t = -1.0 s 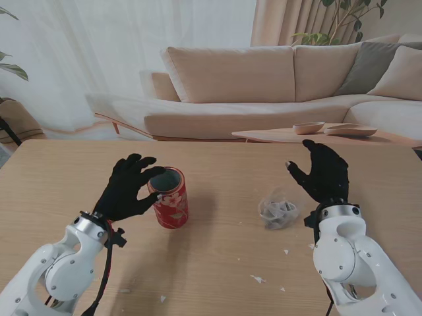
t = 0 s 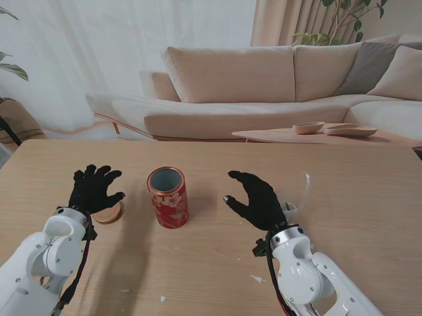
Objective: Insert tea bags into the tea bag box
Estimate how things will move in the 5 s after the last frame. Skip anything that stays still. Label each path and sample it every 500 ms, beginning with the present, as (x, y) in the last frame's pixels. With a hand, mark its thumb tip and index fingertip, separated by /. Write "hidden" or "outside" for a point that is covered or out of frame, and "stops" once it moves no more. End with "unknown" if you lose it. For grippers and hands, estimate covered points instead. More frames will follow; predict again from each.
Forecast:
round copper lid: (107, 211) (107, 211) (107, 210) (107, 209) (107, 209) (107, 209) (106, 209) (104, 208) (102, 196) (118, 178) (148, 167)
left robot hand: (124, 195)/(121, 172) (122, 202)/(117, 184) (122, 209)/(118, 191) (123, 216)/(121, 195) (122, 219)/(121, 197) (120, 220)/(120, 198) (119, 221)/(119, 199) (116, 219)/(118, 197) (113, 208)/(116, 185) (127, 189)/(131, 168) (156, 178)/(159, 160)

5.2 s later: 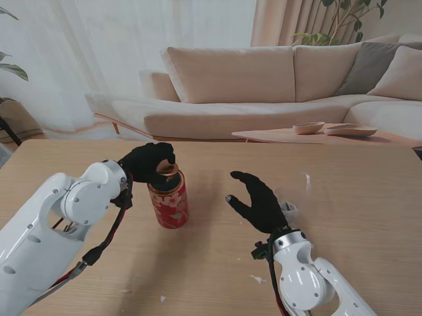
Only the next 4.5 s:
round copper lid: (162, 169) (165, 174) stops
left robot hand: (171, 180)/(173, 162) (171, 184)/(174, 169) (169, 187)/(176, 171) (168, 189)/(176, 171) (166, 191)/(175, 171) (166, 190)/(174, 163) (162, 195)/(167, 163) (156, 203)/(157, 172) (150, 211)/(146, 181) (153, 218)/(147, 188)
right robot hand: (226, 197)/(231, 173) (226, 197)/(231, 173) (226, 196)/(231, 173) (227, 196)/(231, 172) (227, 195)/(232, 172) (227, 195)/(232, 172) (222, 199)/(226, 175) (214, 206)/(216, 180) (205, 213)/(205, 185) (203, 212)/(203, 183)

